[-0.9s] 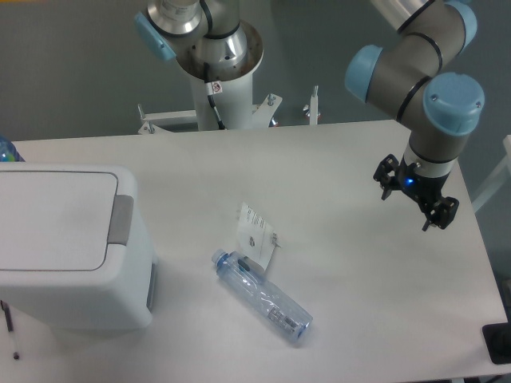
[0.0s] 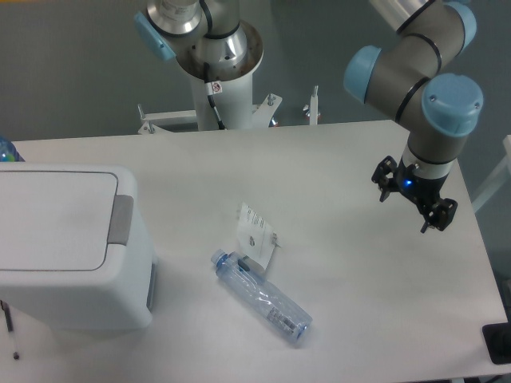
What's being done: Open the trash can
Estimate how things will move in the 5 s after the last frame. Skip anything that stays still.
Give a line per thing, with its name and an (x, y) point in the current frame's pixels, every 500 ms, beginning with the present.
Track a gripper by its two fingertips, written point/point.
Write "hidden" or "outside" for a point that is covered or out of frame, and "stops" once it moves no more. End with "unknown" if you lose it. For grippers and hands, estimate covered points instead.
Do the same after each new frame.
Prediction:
gripper: (426, 226)/(387, 198) (411, 238)/(368, 215) (387, 257)/(340, 242) (357, 281)/(308, 271) (299, 282)/(248, 276) (254, 264)/(199, 254) (203, 241)/(145, 224) (181, 236)/(123, 218) (184, 236)/(127, 219) (188, 239)/(131, 223) (188, 237)/(131, 221)

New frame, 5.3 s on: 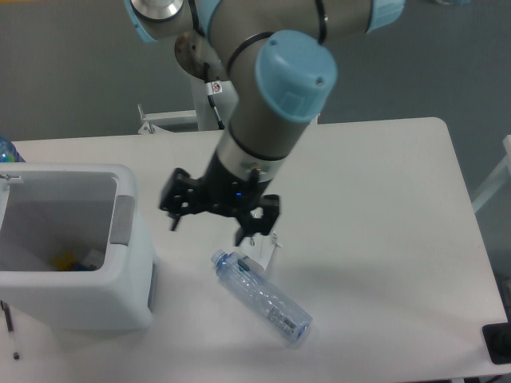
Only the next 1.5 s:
gripper: (234, 238)/(175, 224) (320, 239)/(265, 222) (384, 238)/(335, 212) (419, 256)/(371, 234)

